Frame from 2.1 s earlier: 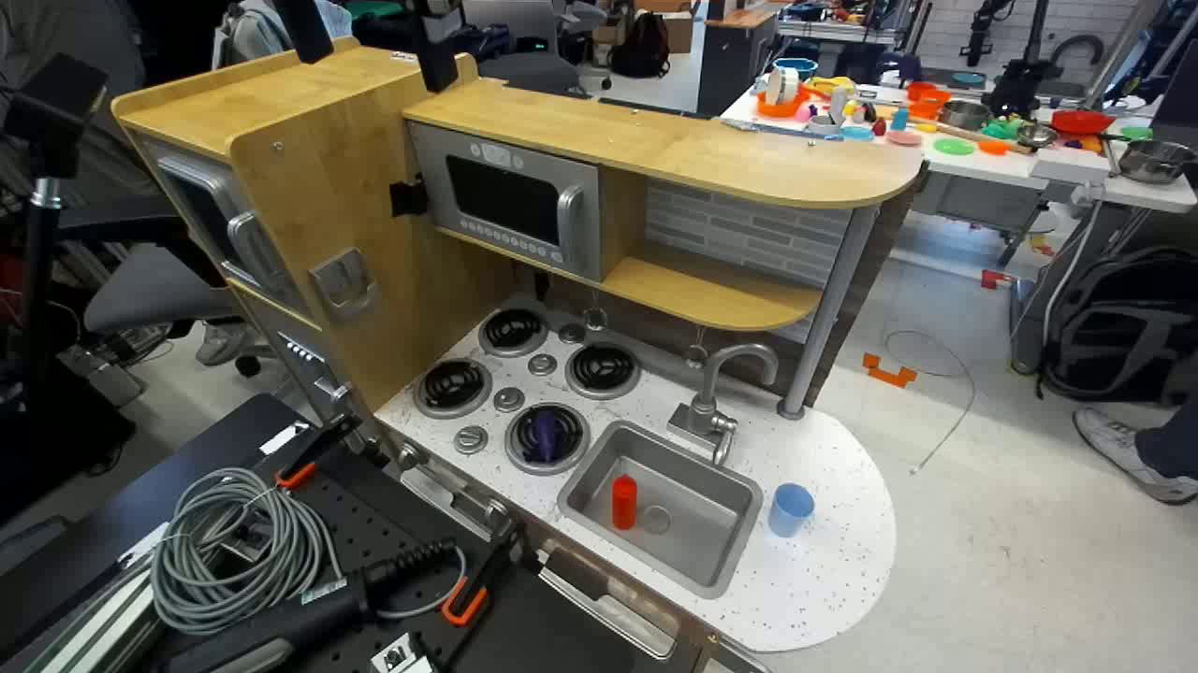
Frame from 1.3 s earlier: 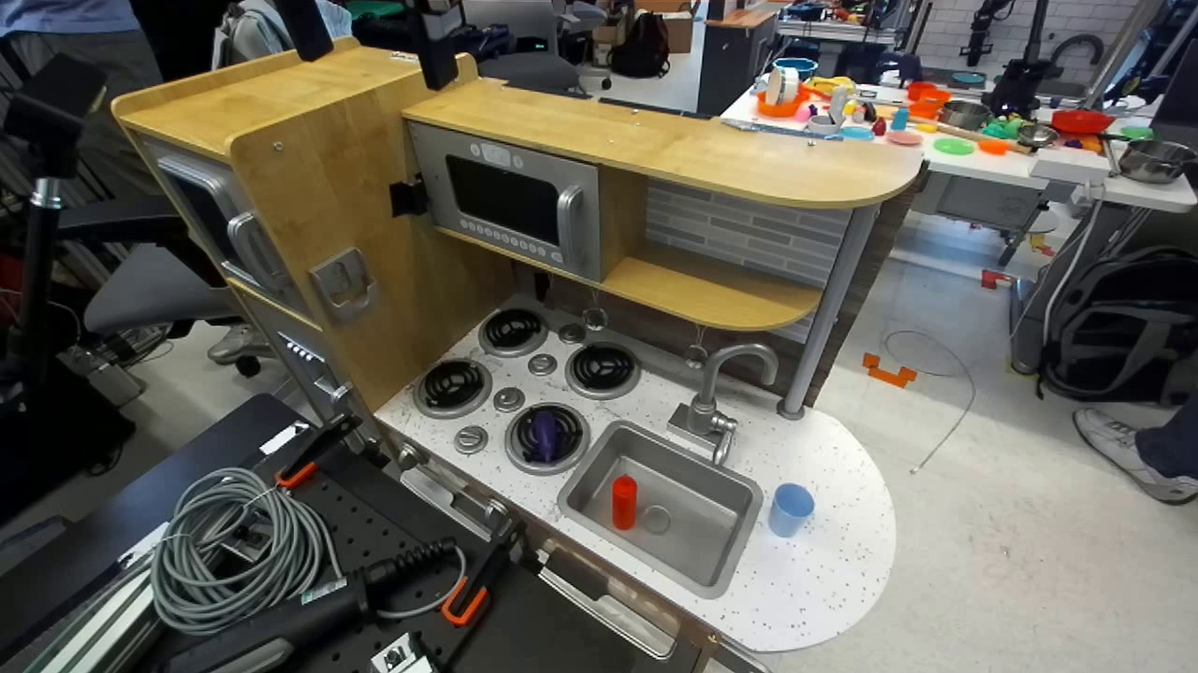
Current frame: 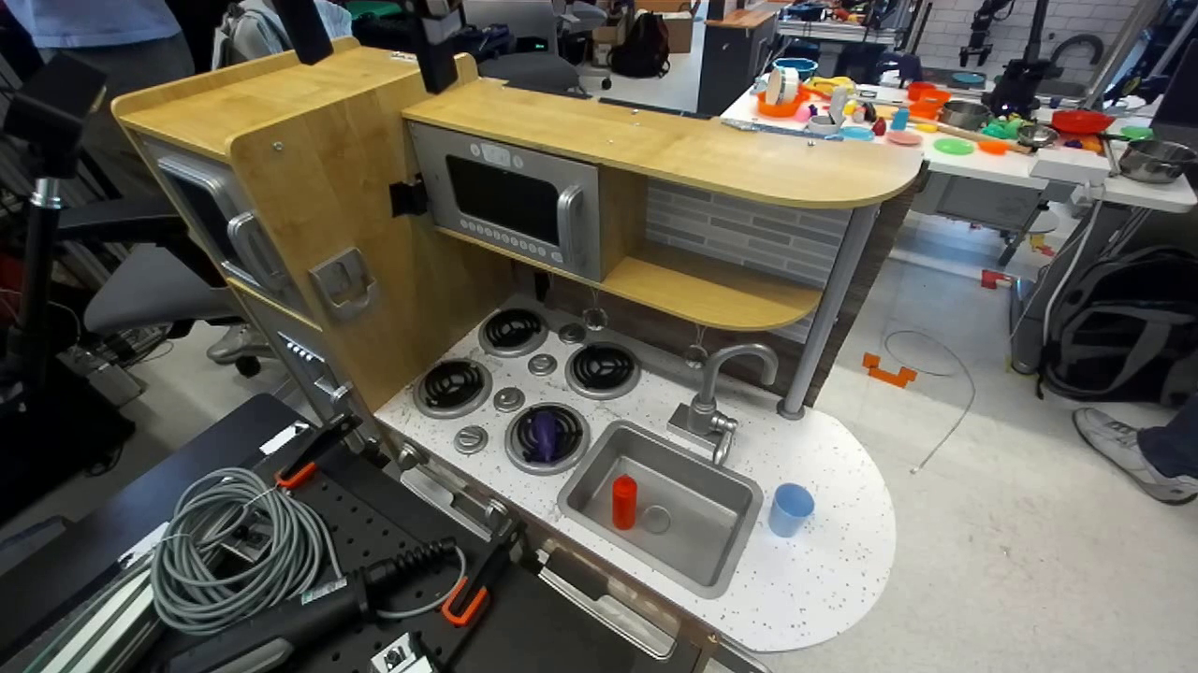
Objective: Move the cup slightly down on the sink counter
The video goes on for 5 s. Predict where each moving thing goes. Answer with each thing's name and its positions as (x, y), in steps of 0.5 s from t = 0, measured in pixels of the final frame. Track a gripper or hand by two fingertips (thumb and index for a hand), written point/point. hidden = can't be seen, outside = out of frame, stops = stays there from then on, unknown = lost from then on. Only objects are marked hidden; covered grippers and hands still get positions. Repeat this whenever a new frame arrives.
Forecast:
gripper: (444, 85)/(329, 61) (445, 88)/(331, 63) (527, 135)/(421, 113) (621, 211)/(527, 190) (690, 295)/(603, 268) (766, 372)/(681, 337) (816, 426)/(732, 391) (829, 468)/(749, 441) (815, 508)/(740, 485) (808, 501)/(737, 483) (800, 497)/(732, 481)

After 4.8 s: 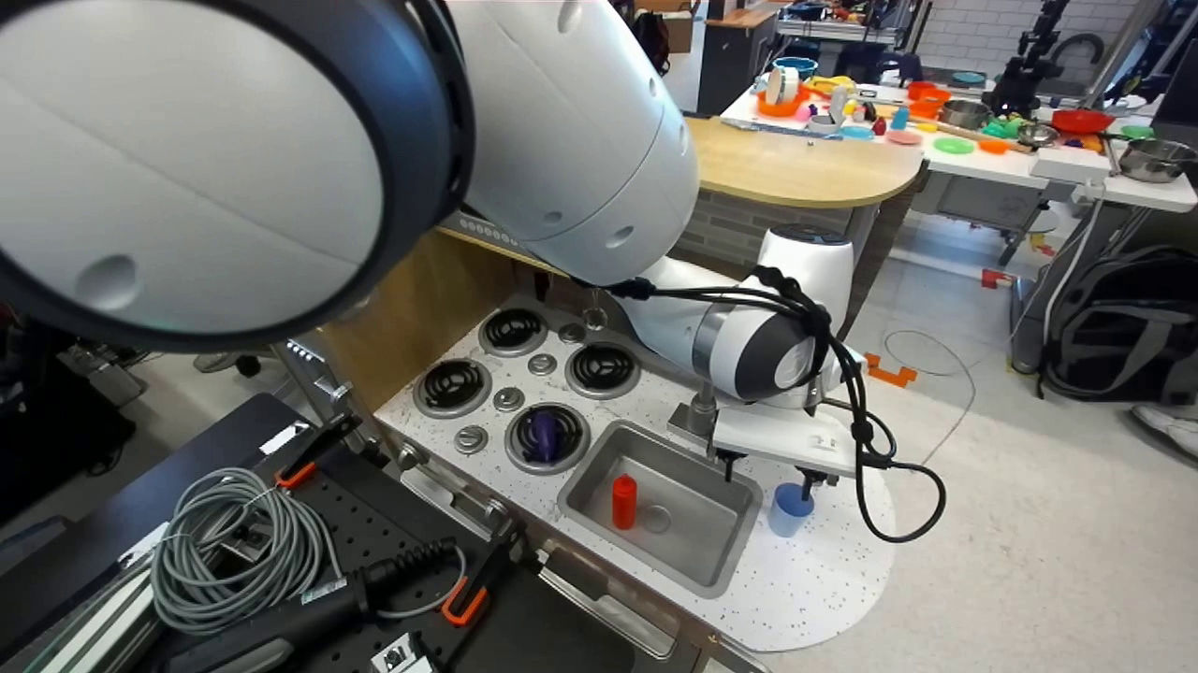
blue plastic cup: (790, 509) (790, 509) (791, 509) (799, 515) (813, 535) (810, 555) (781, 568) (762, 577) (756, 573) stops
human hand on the right: outside outside outside outside outside (1062, 149)/(1058, 169) (1052, 130)/(1050, 152) (1089, 159)/(1083, 183) outside outside outside
gripper: (803, 494)/(733, 478) (799, 500)/(731, 484) (786, 507)/(738, 494) (779, 501)/(770, 499) (804, 525)/(801, 524) (801, 543)/(798, 542) (767, 552)/(764, 551) (744, 571)/(741, 570) (749, 555)/(746, 554) (743, 558)/(741, 558) (763, 559)/(722, 547)

